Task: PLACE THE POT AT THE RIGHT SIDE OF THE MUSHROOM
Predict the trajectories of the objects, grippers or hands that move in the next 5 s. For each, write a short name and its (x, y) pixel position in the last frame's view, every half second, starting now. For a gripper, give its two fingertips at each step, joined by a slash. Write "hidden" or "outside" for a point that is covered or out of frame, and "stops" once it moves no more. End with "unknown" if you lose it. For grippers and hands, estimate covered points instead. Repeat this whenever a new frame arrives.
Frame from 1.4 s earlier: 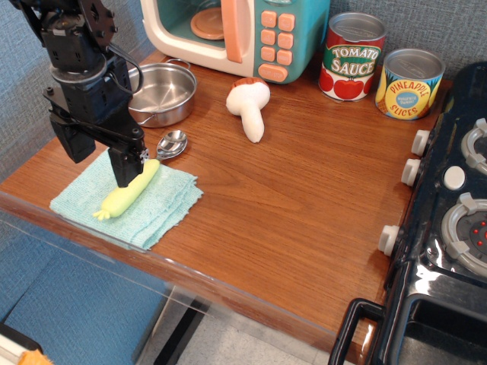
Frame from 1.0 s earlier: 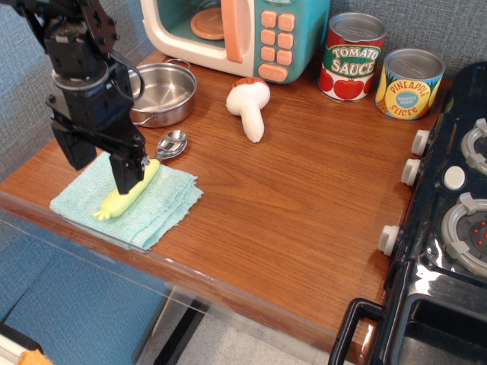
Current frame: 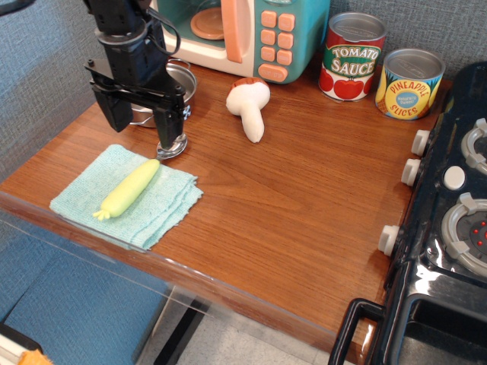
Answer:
small steel pot: (155, 94) (155, 94) (155, 94) (155, 94) (155, 94) (157, 94) (150, 99) (174, 65) (274, 87) (340, 124) (321, 134)
black robot gripper: (119, 129)/(167, 147) (141, 120)/(188, 135) (154, 116)/(201, 130) (163, 102)/(207, 116) (169, 111)/(211, 132) (178, 111)/(202, 126) (179, 116)/(187, 122) (207, 84)/(215, 91) (303, 116)/(311, 123) (364, 158)/(373, 166) (340, 168)/(348, 175)

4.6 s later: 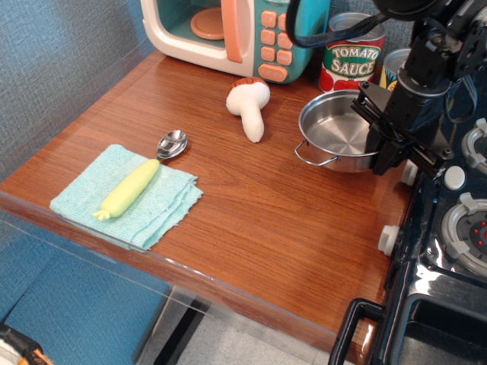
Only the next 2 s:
small steel pot: (346, 131) (315, 135) (309, 136) stops
black robot gripper: (370, 166)/(378, 174) (333, 168)/(341, 175) (328, 167)/(338, 176) (317, 125)/(356, 147) (294, 88)/(345, 114)

